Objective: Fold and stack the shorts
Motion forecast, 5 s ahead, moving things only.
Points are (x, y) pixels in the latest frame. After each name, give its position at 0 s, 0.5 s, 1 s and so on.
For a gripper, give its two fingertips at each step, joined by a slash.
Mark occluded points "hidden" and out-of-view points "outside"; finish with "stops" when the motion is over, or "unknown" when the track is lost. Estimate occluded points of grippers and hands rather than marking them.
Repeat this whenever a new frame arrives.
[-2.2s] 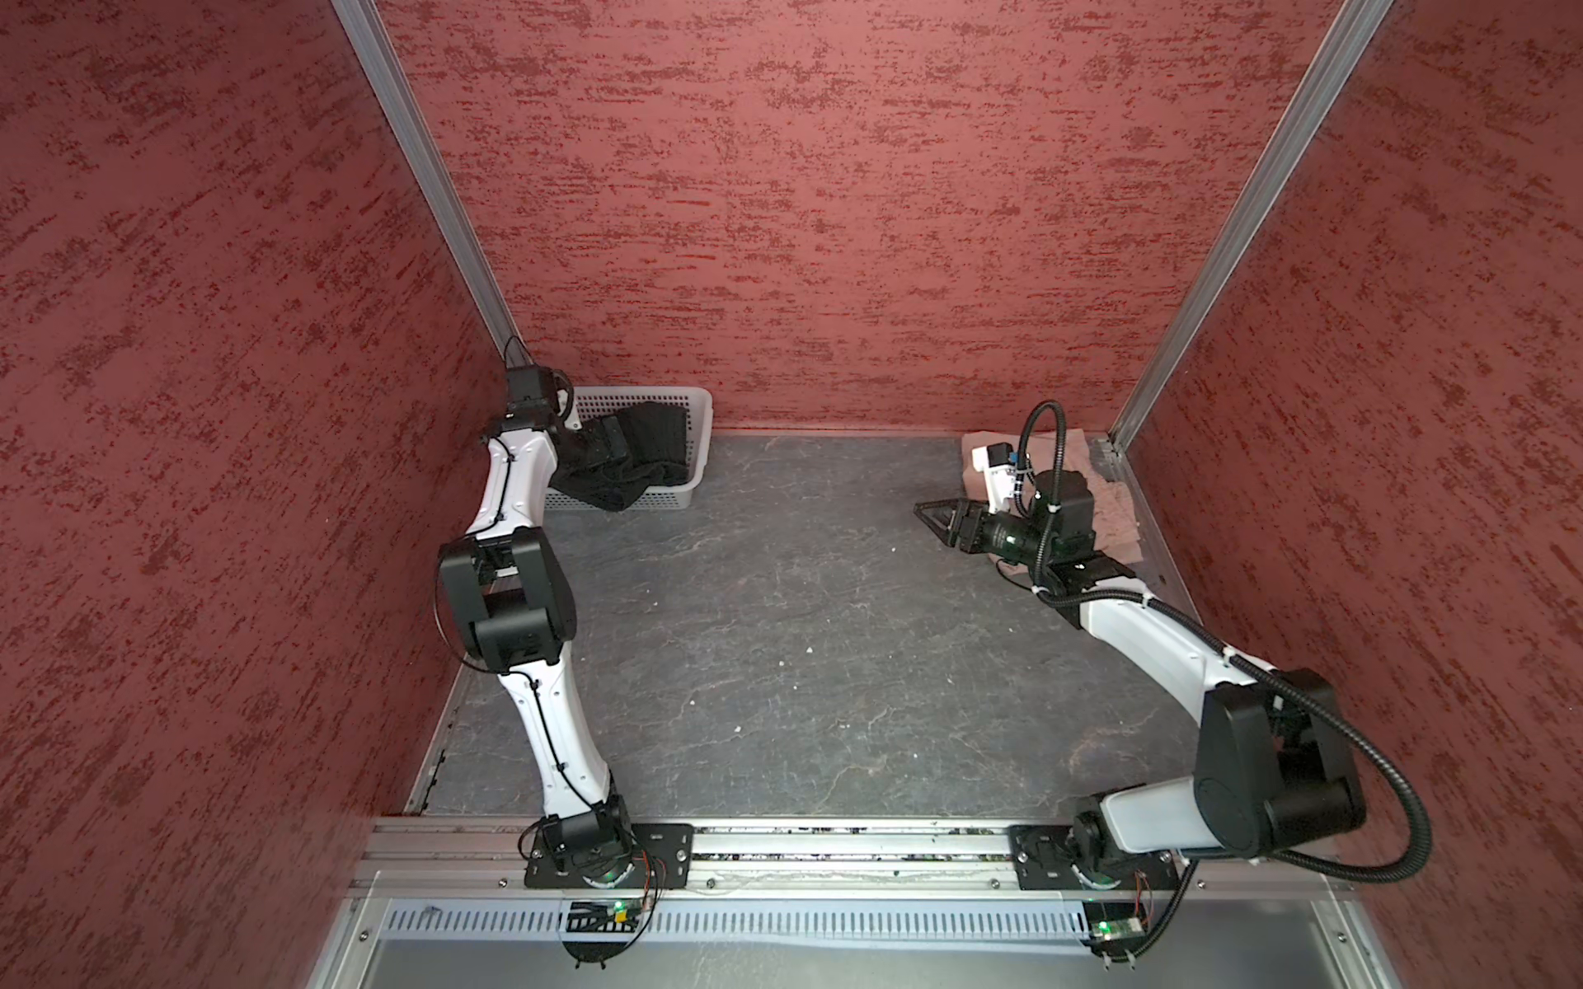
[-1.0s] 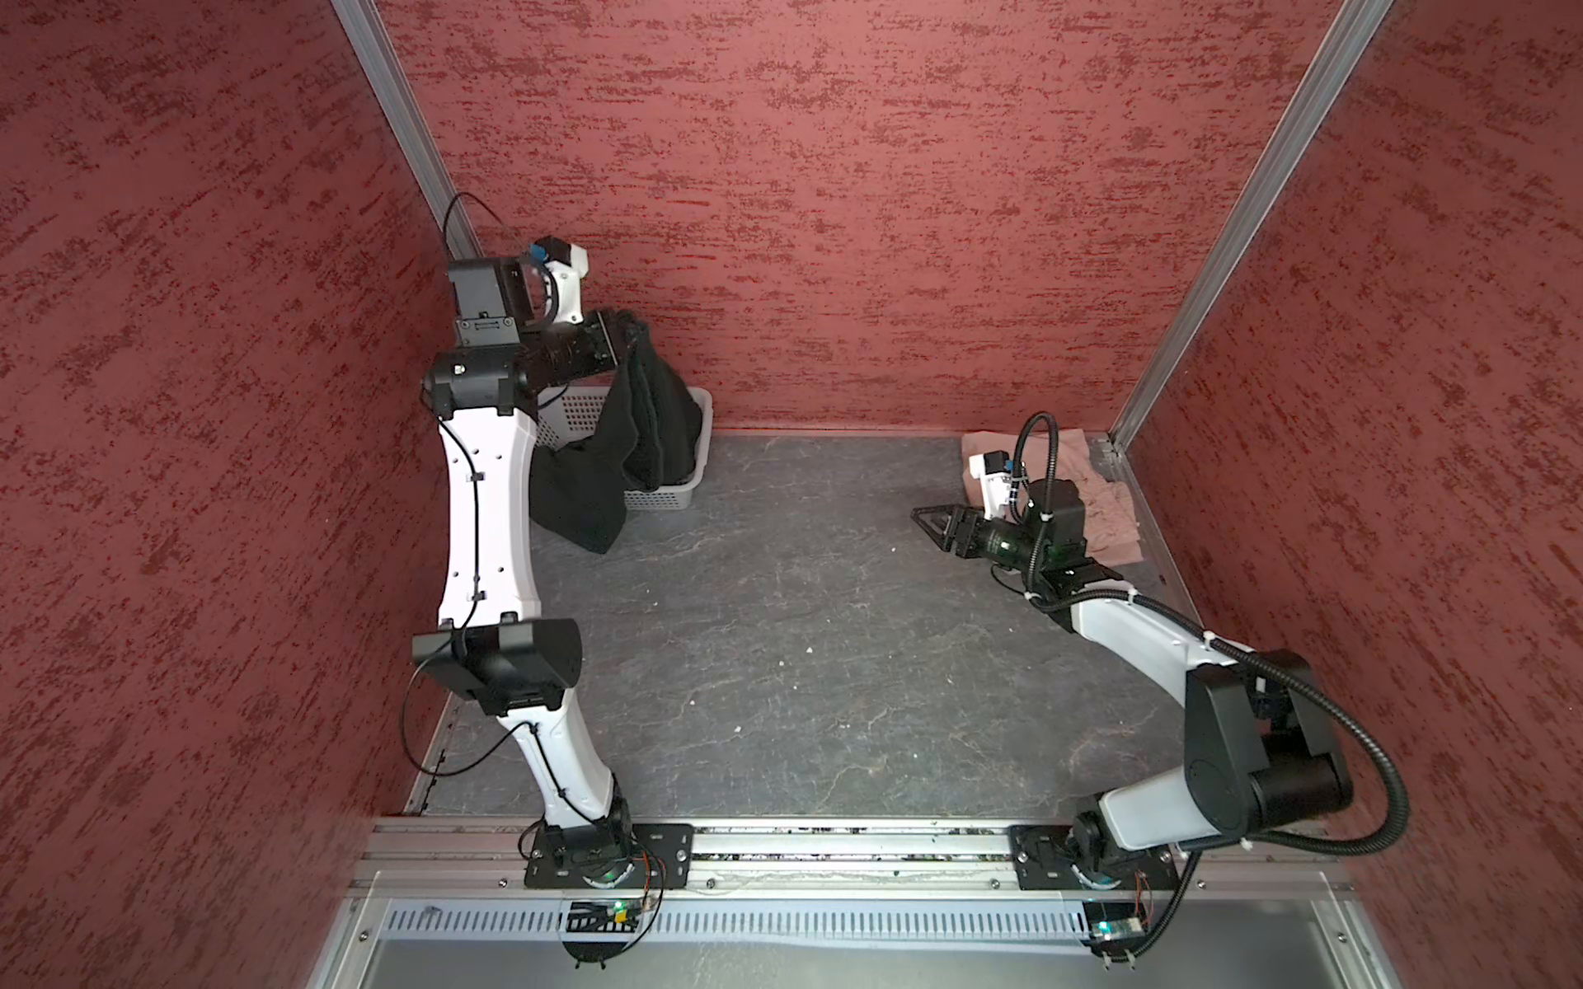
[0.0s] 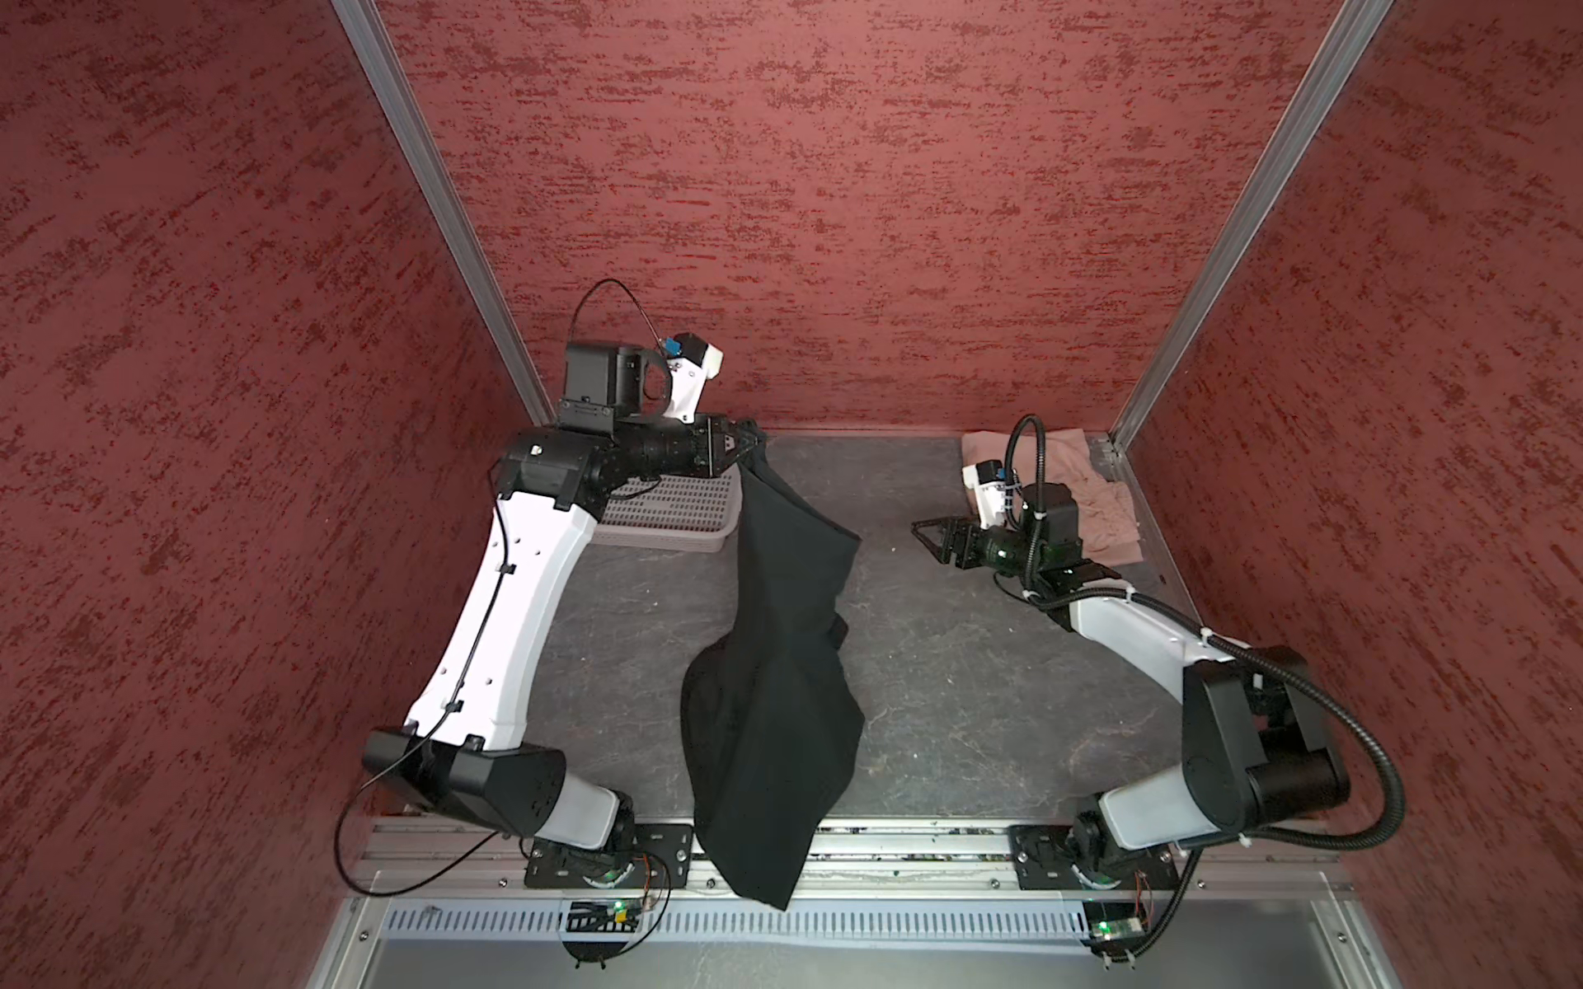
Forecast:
black shorts: (774, 685) (761, 622) (771, 594) (783, 602) (796, 609) (809, 613) (819, 613) (819, 613) (826, 605) (833, 597) (836, 595)
robot's left gripper: (750, 439)/(752, 439) (727, 354)/(729, 355) (792, 422)/(849, 439) (688, 472)/(748, 472) (680, 556)/(735, 546) (714, 551)/(765, 543) (734, 532)/(774, 525) (756, 534)/(777, 528) (782, 526)/(784, 525) (749, 474)/(751, 474) (702, 493)/(763, 496)
robot's right gripper: (911, 527)/(936, 524) (857, 593)/(885, 585) (866, 558)/(902, 550) (852, 632)/(892, 622) (889, 670)/(891, 670) (959, 634)/(996, 642) (960, 577)/(997, 593) (954, 561)/(956, 562) (1002, 524)/(1002, 524) (1020, 480)/(1021, 480) (961, 481)/(988, 487)

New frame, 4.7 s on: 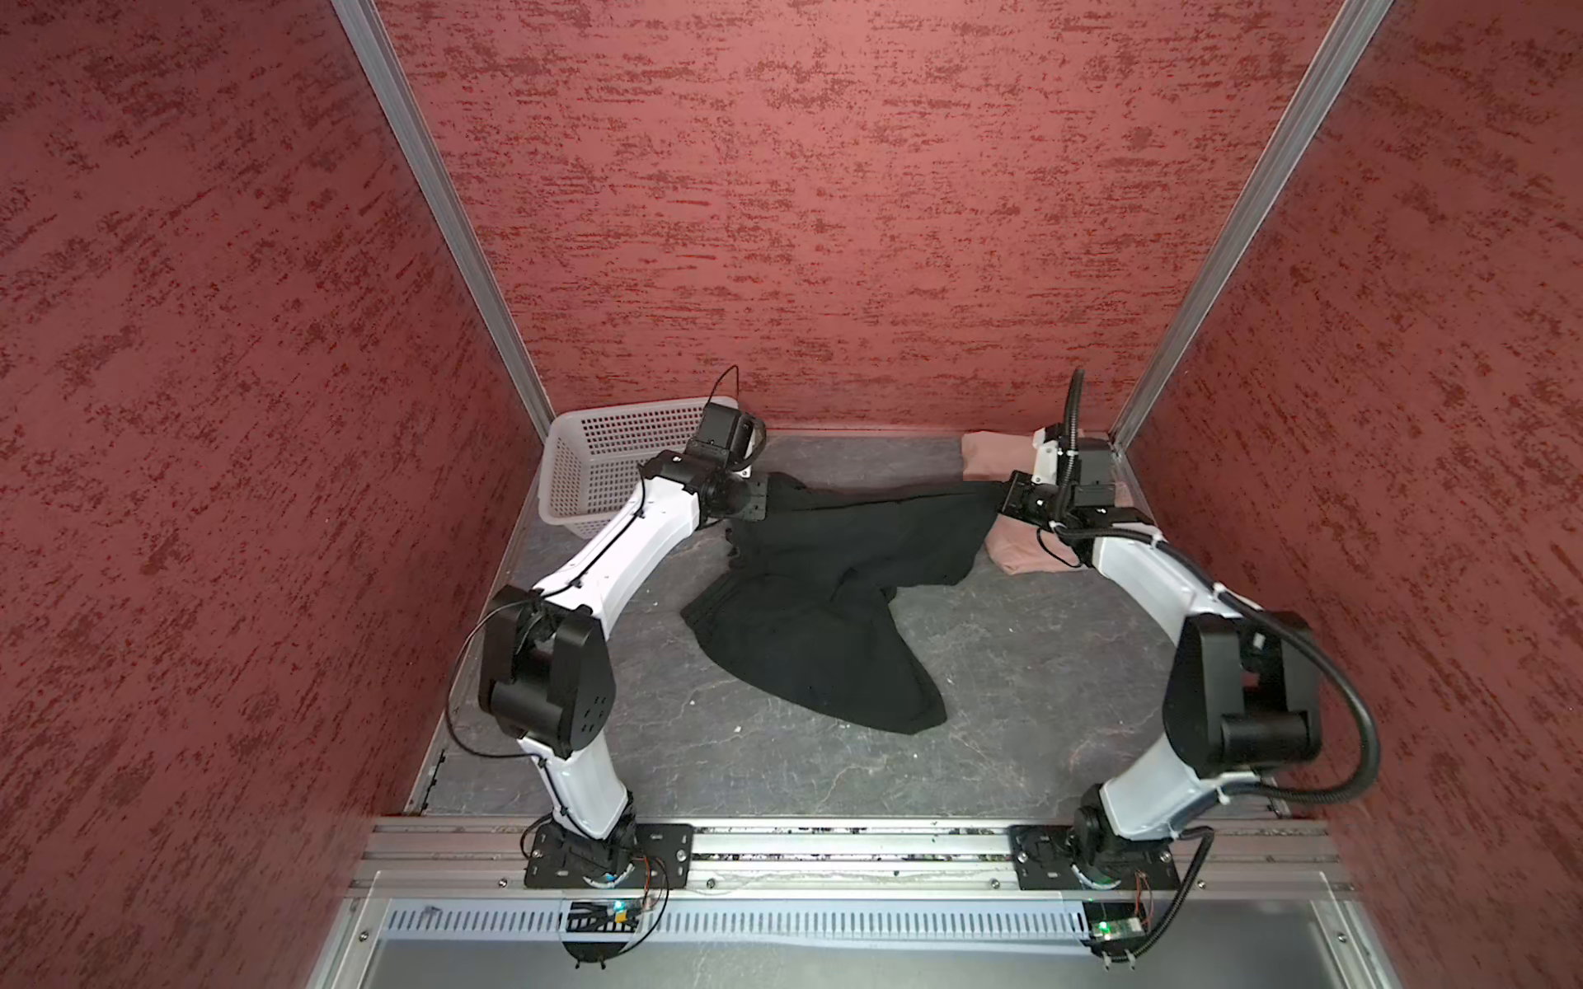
black shorts: (836, 593) (836, 596) (836, 596) (839, 597) (843, 598) (848, 609) (853, 621) stops
robot's left gripper: (738, 498)/(758, 499) (680, 516)/(742, 515) (674, 617)/(729, 601) (684, 623)/(721, 609) (701, 622)/(703, 621) (704, 639)/(706, 638) (669, 633)/(720, 611) (730, 499)/(778, 492) (787, 486)/(835, 491) (778, 479)/(825, 485) (738, 487)/(787, 493)
robot's right gripper: (1000, 487)/(1002, 488) (970, 490)/(1001, 497) (905, 649)/(932, 650) (871, 615)/(894, 617) (902, 619)/(902, 619) (985, 651)/(997, 654) (962, 590)/(1002, 600) (935, 526)/(955, 530) (932, 537)/(954, 541) (939, 540)/(964, 546) (951, 535)/(979, 542)

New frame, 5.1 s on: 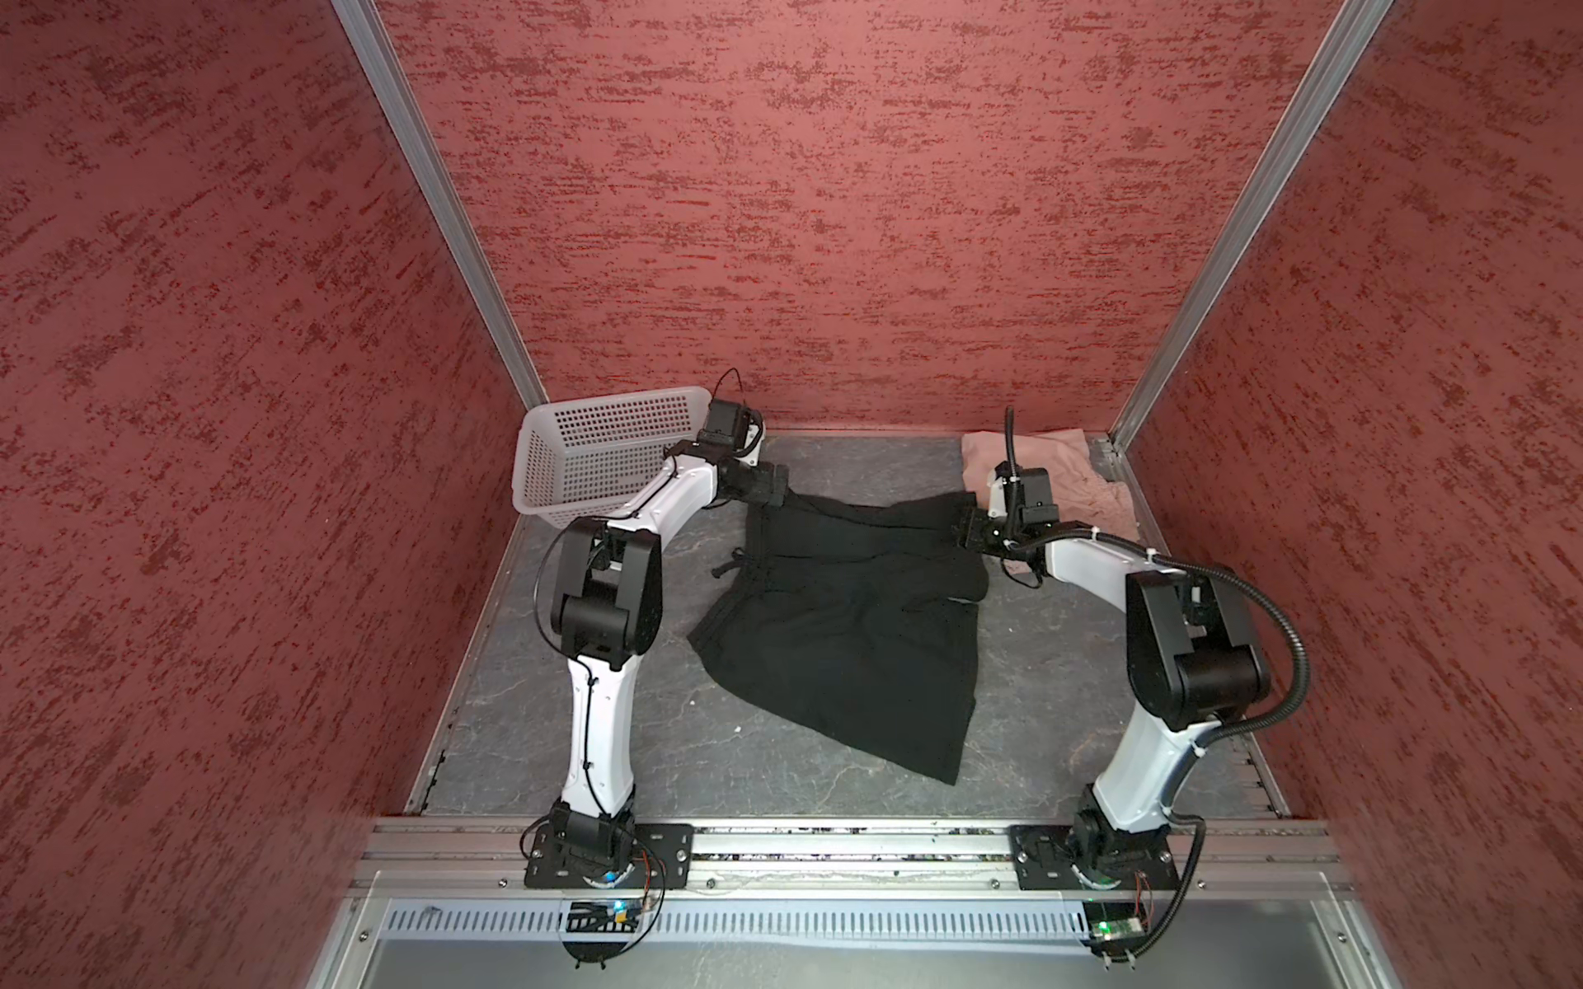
robot's left gripper: (738, 484)/(787, 489) (748, 549)/(786, 550) (756, 640)/(769, 638) (718, 605)/(771, 591) (718, 601)/(770, 591) (721, 655)/(774, 641) (691, 553)/(744, 539) (719, 551)/(750, 543) (736, 537)/(738, 536) stops
robot's right gripper: (953, 527)/(981, 534) (942, 504)/(951, 506) (910, 458)/(932, 462) (941, 510)/(980, 518) (974, 608)/(1003, 619) (970, 585)/(972, 585) (975, 550)/(1009, 559) (944, 515)/(973, 520) (953, 525)/(954, 525) (983, 514)/(985, 515) (947, 501)/(981, 506)

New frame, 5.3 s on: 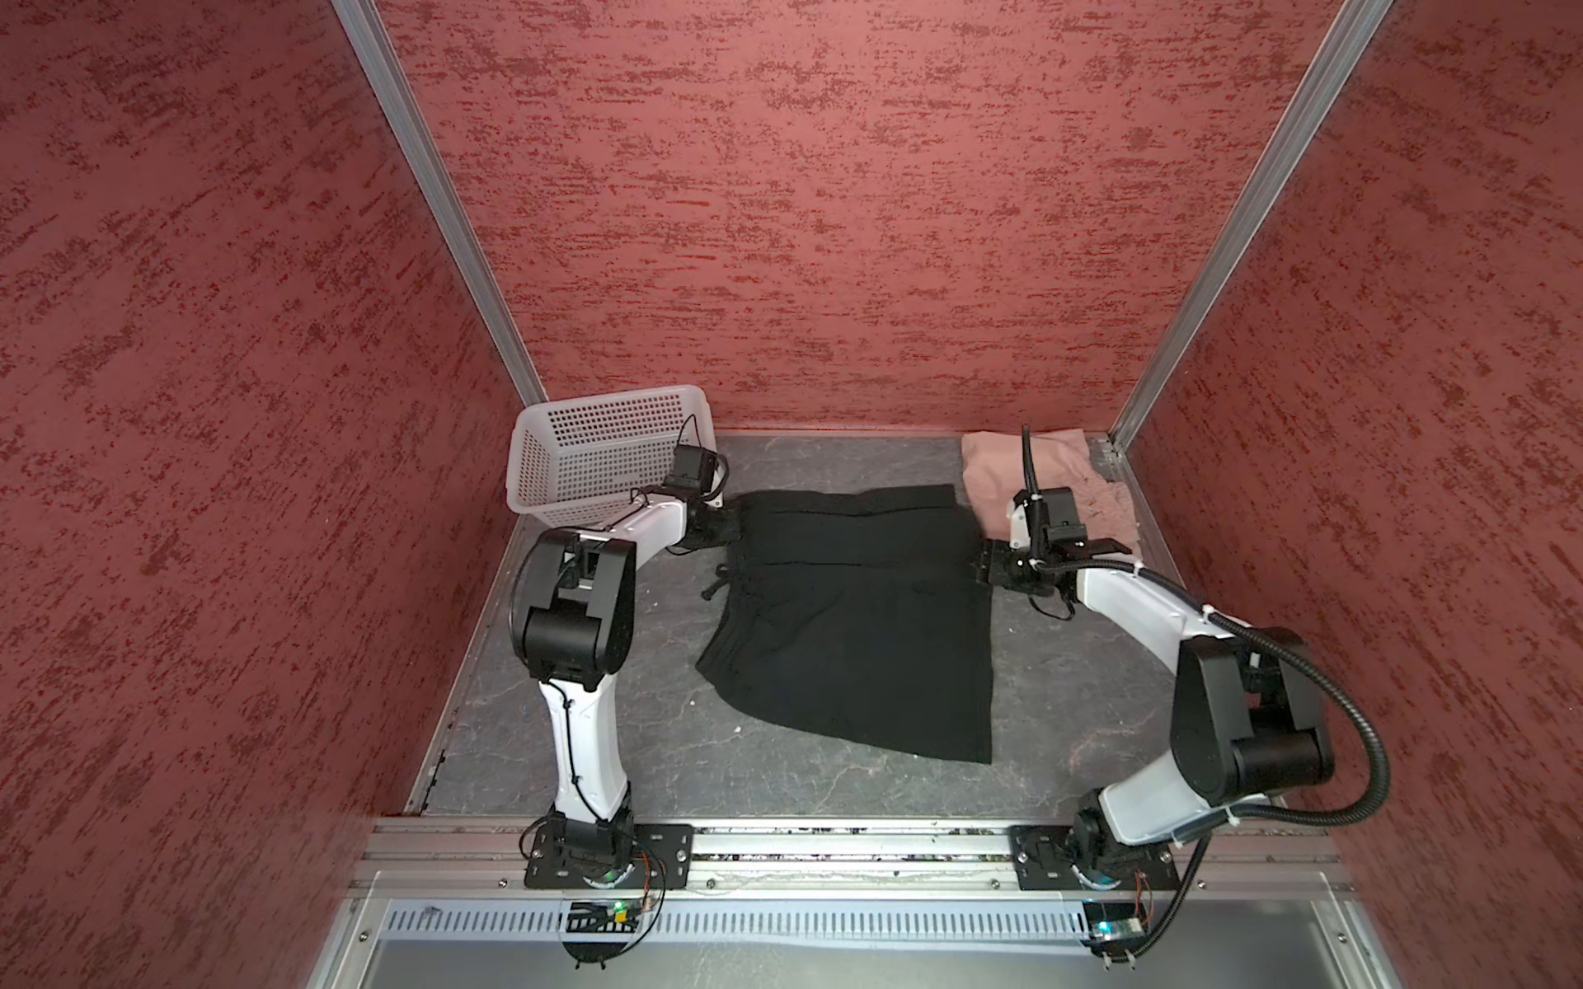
robot's left gripper: (730, 531)/(732, 531) (729, 533)/(731, 533) (728, 532)/(729, 532) (723, 534)/(725, 534) (700, 525)/(751, 514) (691, 696)/(744, 671) (707, 700)/(752, 668) (717, 689)/(748, 665) (725, 670)/(728, 669) (699, 673)/(702, 671) (676, 631)/(679, 629)
robot's right gripper: (971, 566)/(1008, 572) (963, 563)/(993, 569) (979, 539)/(980, 539) (990, 526)/(992, 526) (981, 564)/(1019, 573) (980, 674)/(1019, 692) (982, 696)/(1015, 716) (999, 711)/(1000, 711) (998, 683)/(999, 684) (1018, 628)/(1019, 629) (1043, 559)/(1044, 559)

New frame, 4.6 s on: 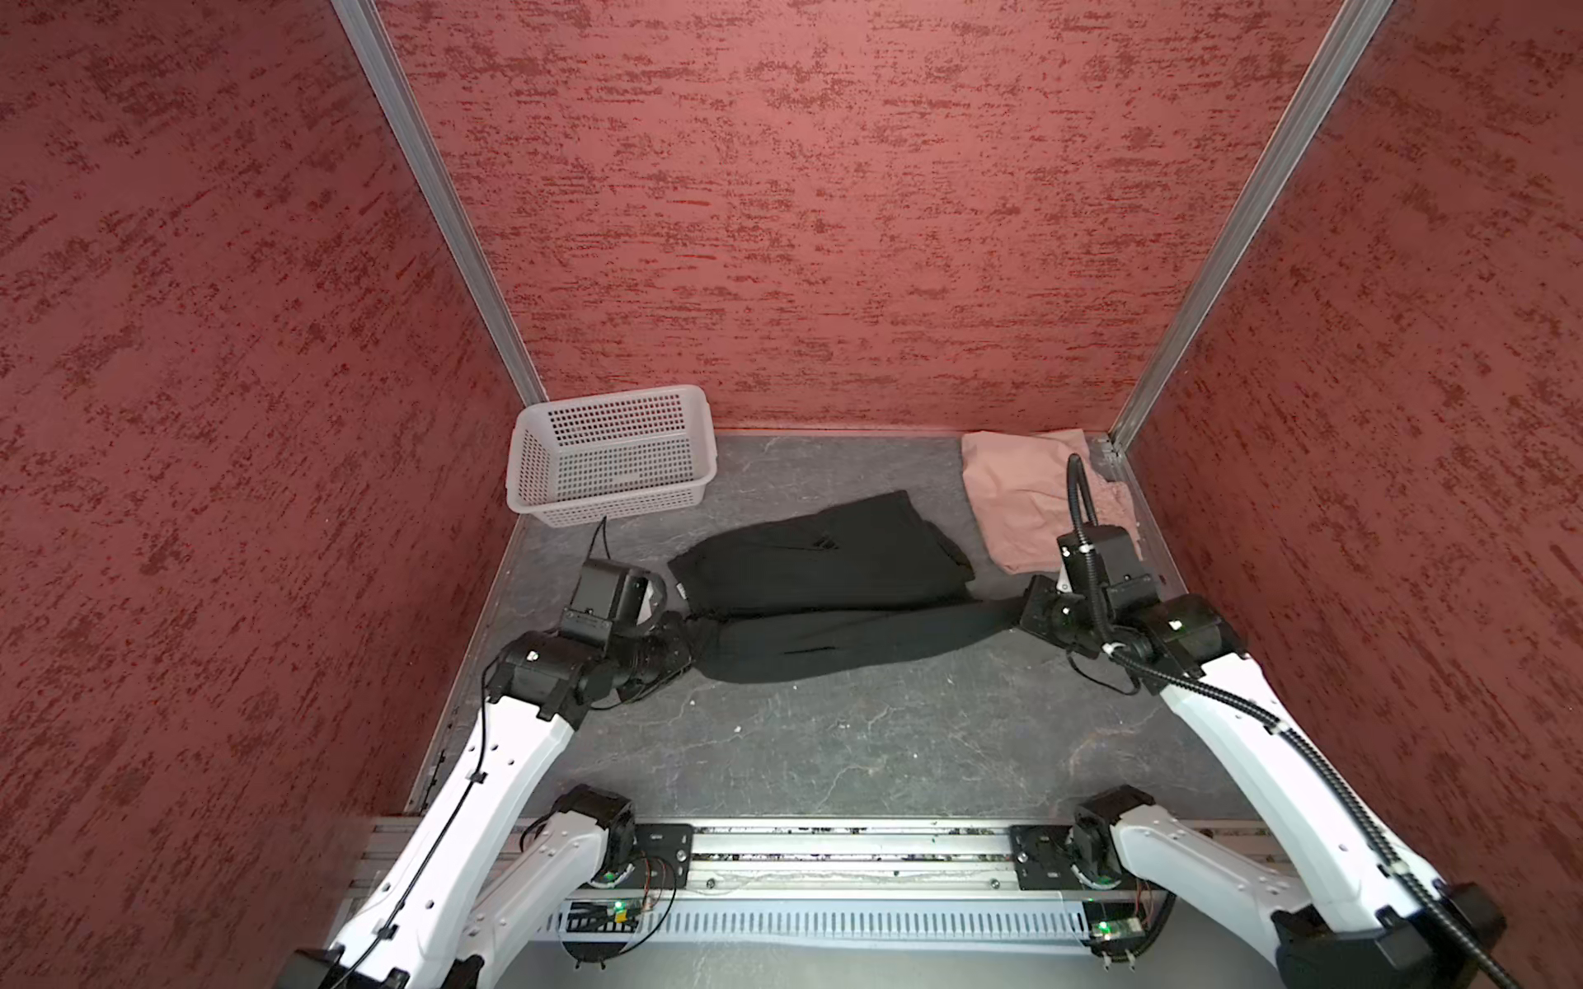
black shorts: (836, 591) (858, 591) (862, 593) (838, 588) (820, 573) (813, 568) (809, 570) (806, 571) (816, 580) (836, 593) (836, 593)
robot's left gripper: (692, 654)/(695, 652) (675, 630)/(678, 628) (673, 644)/(676, 642) (659, 622)/(662, 621) (649, 583)/(652, 582) (614, 582)/(663, 551) (571, 545)/(624, 511) (708, 562)/(755, 547) (710, 570)/(759, 557) (745, 555)/(794, 546) (753, 558)/(800, 551)
robot's right gripper: (1024, 609)/(1025, 609) (1047, 549)/(1049, 549) (1031, 528)/(1032, 528) (974, 478)/(975, 478) (918, 446)/(920, 446) (876, 459)/(914, 458) (900, 499)/(947, 499) (910, 564)/(947, 565) (939, 592)/(942, 592) (961, 585)/(996, 591) (828, 540)/(837, 541)

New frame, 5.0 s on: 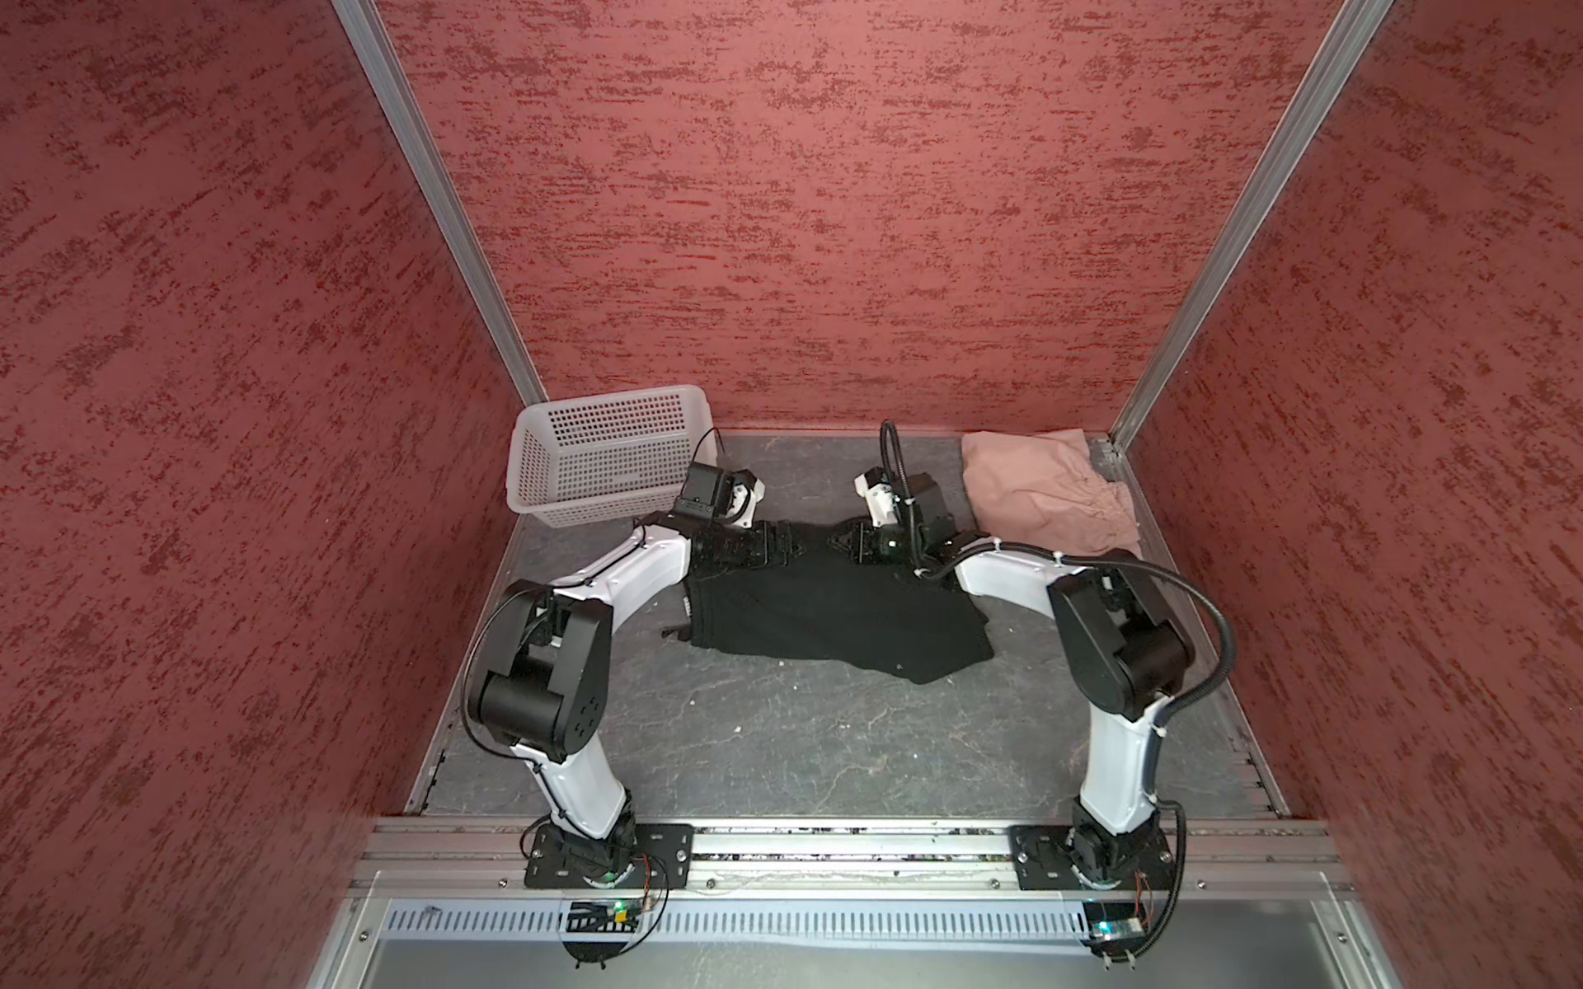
robot's left gripper: (756, 555)/(803, 548) (708, 567)/(753, 551) (731, 511)/(775, 500) (715, 558)/(757, 540) (651, 494)/(707, 480) (584, 558)/(646, 531) (591, 568)/(651, 542) (583, 572)/(646, 550) (585, 584)/(647, 558) (621, 624)/(653, 581) (662, 640)/(674, 594)
robot's right gripper: (831, 539)/(841, 539) (854, 539)/(868, 544) (858, 514)/(879, 518) (902, 518)/(926, 529) (897, 506)/(930, 505) (766, 642)/(801, 590) (700, 683)/(718, 623) (697, 657)/(712, 600) (705, 626)/(708, 619) (722, 617)/(728, 609) (718, 620)/(724, 612)

